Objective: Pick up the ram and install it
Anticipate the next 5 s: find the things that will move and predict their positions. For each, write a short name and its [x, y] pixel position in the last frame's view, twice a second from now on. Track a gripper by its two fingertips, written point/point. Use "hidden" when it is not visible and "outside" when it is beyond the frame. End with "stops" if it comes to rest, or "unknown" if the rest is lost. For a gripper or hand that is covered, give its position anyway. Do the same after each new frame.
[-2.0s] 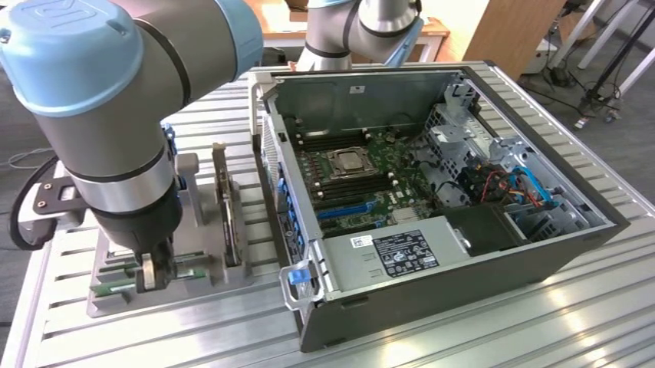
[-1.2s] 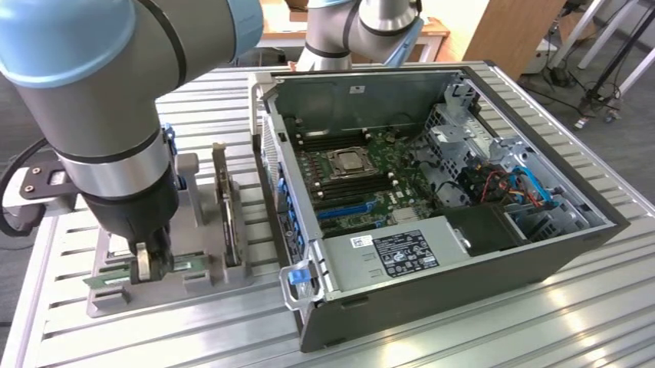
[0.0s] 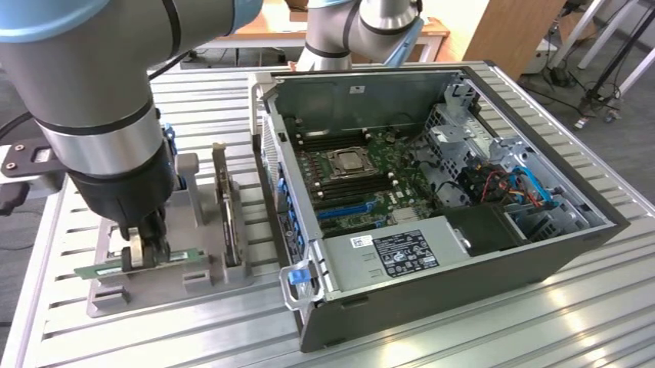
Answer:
green RAM stick: [138, 264] [134, 258] [130, 252] [126, 245] [122, 238] [117, 229] [112, 221] [108, 214] [104, 208] [100, 201] [97, 196]
black two-finger gripper: [150, 263]/[150, 258] [147, 256]/[147, 252] [145, 249]/[145, 245] [144, 241]/[144, 237] [143, 233]/[143, 229] [140, 224]/[140, 219] [138, 215]/[138, 210] [135, 208]/[135, 203] [132, 201]/[132, 196] [129, 194]/[129, 189] [127, 188]/[127, 183]

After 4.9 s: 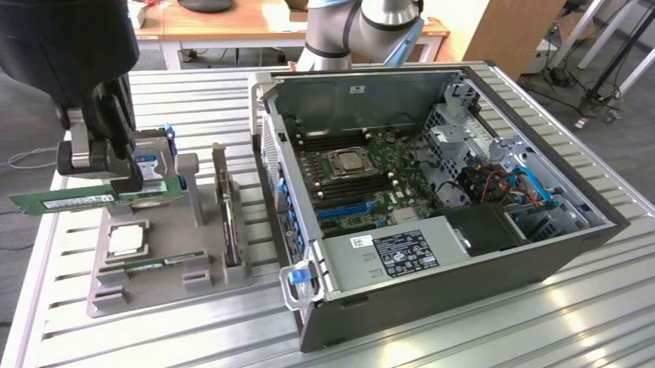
green RAM stick: [97, 196] [95, 194] [101, 191] [119, 189] [136, 186] [154, 184] [173, 181] [198, 179] [223, 176] [244, 173] [262, 171]
black two-finger gripper: [127, 189]/[127, 184] [126, 186]/[126, 181] [132, 183]/[132, 178] [149, 181]/[149, 176] [166, 179]/[166, 174] [183, 177]/[183, 172] [201, 175]/[201, 170] [226, 172]/[226, 167] [251, 169]/[251, 164] [272, 166]/[272, 161] [289, 164]/[289, 159]

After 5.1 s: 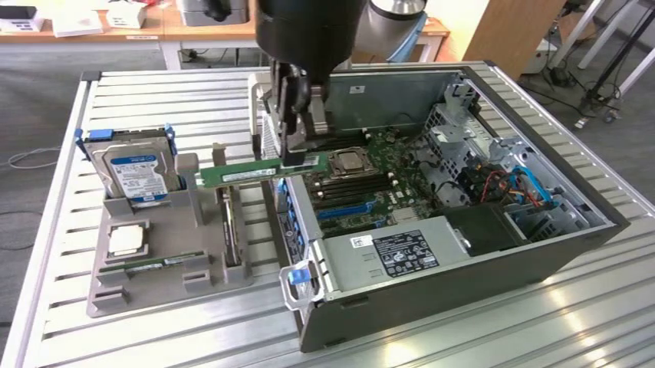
green RAM stick: [265, 171] [288, 167] [307, 165] [325, 163] [343, 159] [360, 158] [378, 156] [395, 154] [404, 153] [413, 152] [415, 151]
black two-finger gripper: [293, 164]/[293, 158] [315, 161]/[315, 156] [332, 158]/[332, 153] [349, 156]/[349, 151] [366, 153]/[366, 148] [385, 151]/[385, 147] [403, 149]/[402, 145] [420, 147]/[419, 143] [428, 146]/[427, 142] [437, 144]/[435, 140] [439, 144]/[437, 140]

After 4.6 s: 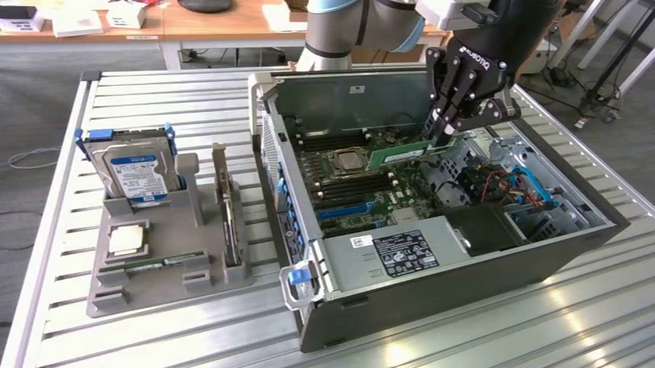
green RAM stick: [414, 152] [415, 151] [416, 150] [416, 148] [417, 148] [417, 148] [416, 147] [413, 143] [411, 140] stops
black two-finger gripper: [439, 144]/[437, 140] [439, 144]/[437, 140] [439, 144]/[438, 140] [439, 144]/[438, 140] [439, 144]/[438, 140] [439, 144]/[438, 140] [438, 143]/[437, 139] [435, 140]/[434, 136] [432, 136]/[431, 132] [430, 134]/[429, 130] [428, 133]/[427, 129]

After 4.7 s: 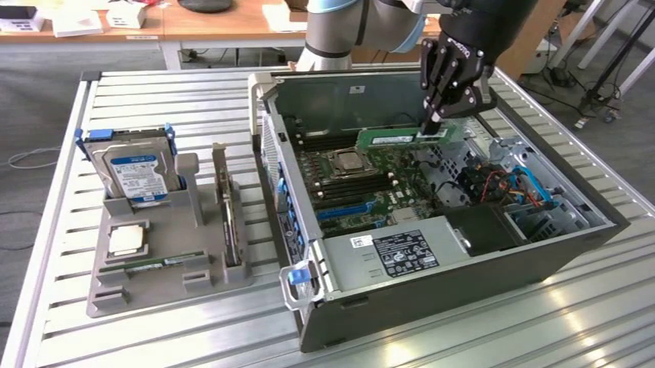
green RAM stick: [407, 137] [407, 137] [406, 137] [404, 136] [402, 135] [400, 134] [397, 132] [395, 128] [393, 125] stops
white printed paper: hidden hidden hidden hidden hidden hidden hidden hidden hidden [628, 53] [634, 237]
black two-finger gripper: [429, 133]/[428, 129] [428, 133]/[427, 129] [427, 133]/[426, 129] [426, 132]/[425, 128] [424, 131]/[423, 127] [422, 130]/[421, 126] [419, 128]/[418, 124] [417, 125]/[415, 121] [414, 122]/[413, 118] stops

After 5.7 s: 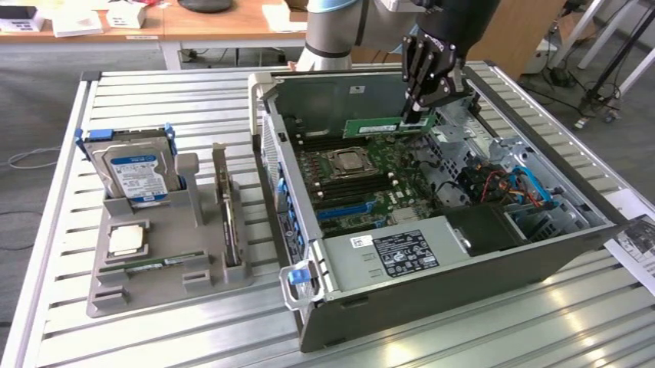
black two-finger gripper: [411, 122]/[410, 118] [411, 123]/[410, 119] [410, 125]/[409, 121] [409, 127]/[408, 123] [407, 125]/[406, 121] [405, 123]/[404, 118] [403, 119]/[402, 115] [401, 117]/[400, 113] [399, 118]/[398, 114] [398, 121]/[397, 117] [397, 124]/[396, 120]

